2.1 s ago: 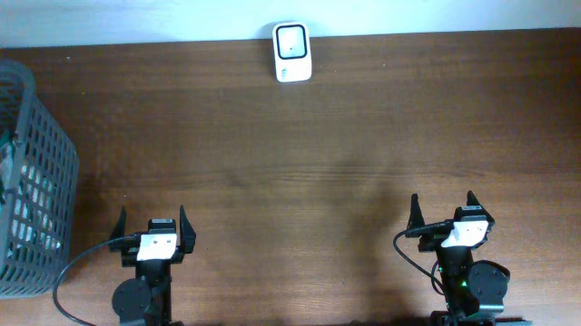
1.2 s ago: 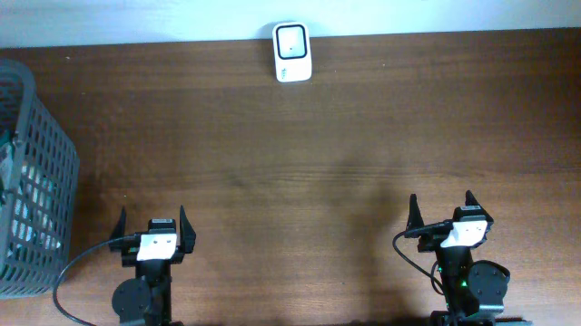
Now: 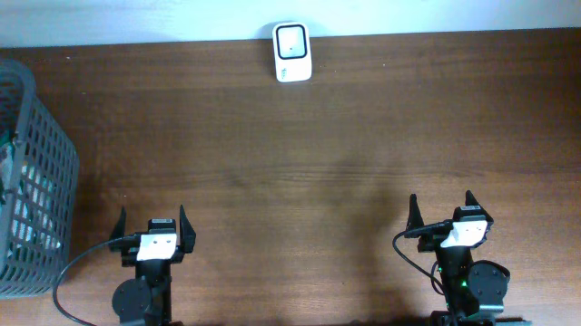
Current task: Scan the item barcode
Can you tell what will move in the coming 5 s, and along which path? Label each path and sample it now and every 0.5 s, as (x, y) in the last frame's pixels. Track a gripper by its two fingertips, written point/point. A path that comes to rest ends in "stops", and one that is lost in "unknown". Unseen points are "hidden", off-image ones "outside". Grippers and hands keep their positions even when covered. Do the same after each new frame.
robot's left gripper: (126, 208)/(179, 207) (121, 195)/(176, 197) (113, 135)/(175, 149) (134, 60)/(185, 83) (118, 74)/(169, 81) outside outside outside/(21, 180) (10, 214)/(34, 194) outside/(17, 211) (8, 222)/(10, 220)

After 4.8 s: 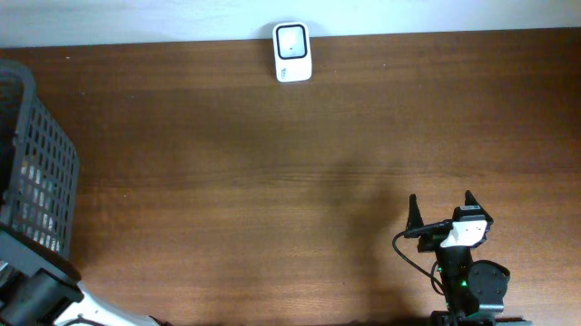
green 3M glove package: hidden hidden hidden (25, 56) (222, 95) (252, 153) (268, 168) stops
robot's left gripper: outside/(10, 206) (6, 214)/(6, 214) outside (29, 34)/(29, 34) (225, 102)/(225, 102) (244, 164)/(244, 164) (268, 178)/(283, 176) (274, 177)/(313, 173) (251, 93)/(279, 88) outside outside

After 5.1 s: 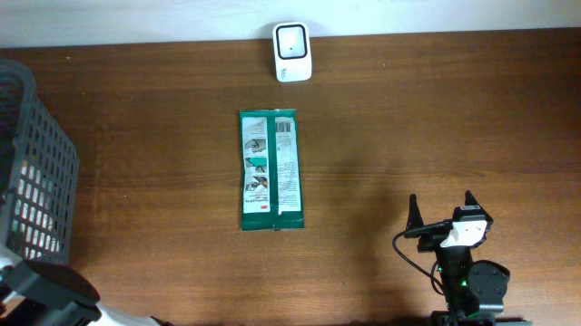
white tube with gold cap: (35, 210) (35, 210) (35, 210) hidden hidden hidden (130, 79) (266, 119) (318, 154) (321, 160) (322, 160)
robot's left gripper: outside (5, 202)/(29, 185) (24, 208)/(48, 194) (30, 200)/(33, 199) outside outside (131, 70)/(134, 69) (274, 109)/(276, 109) (319, 148)/(320, 148) (313, 156)/(332, 153) (324, 130)/(366, 130)

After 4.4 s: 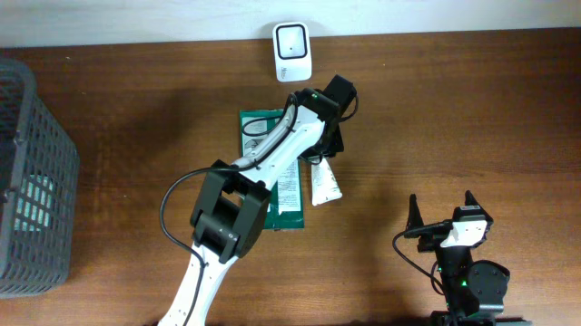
small mint-green packet: (35, 202) (35, 202) (35, 202) (35, 202) (35, 202) (35, 202) (35, 202) (35, 202) (35, 202) hidden (141, 100)
robot's left gripper: (317, 156)/(325, 154) (320, 145)/(358, 144) (234, 49)/(288, 45) outside/(1, 67) outside outside/(17, 173) (2, 192)/(39, 173) (32, 193)/(50, 184) (35, 188)/(38, 186) outside (114, 64)/(118, 63)

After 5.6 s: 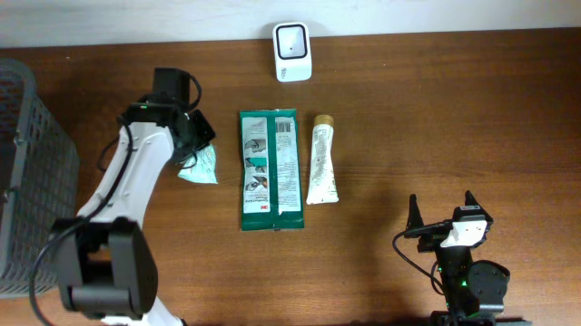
small mint-green packet: (198, 160) (210, 165) (221, 170) stops
robot's left gripper: (198, 143)/(201, 141) (206, 163)/(226, 149) (190, 136)/(219, 123) (40, 100)/(78, 73) outside outside outside outside/(3, 224) outside outside outside

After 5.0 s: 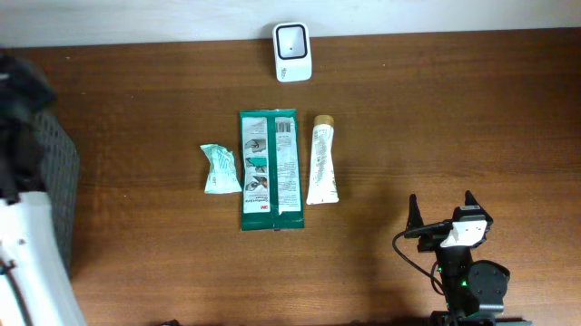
robot's left gripper: (4, 73)/(4, 73) (159, 135)/(159, 135) (188, 168)/(188, 168) (181, 169)/(199, 164) (86, 67)/(125, 53) outside outside outside outside outside outside

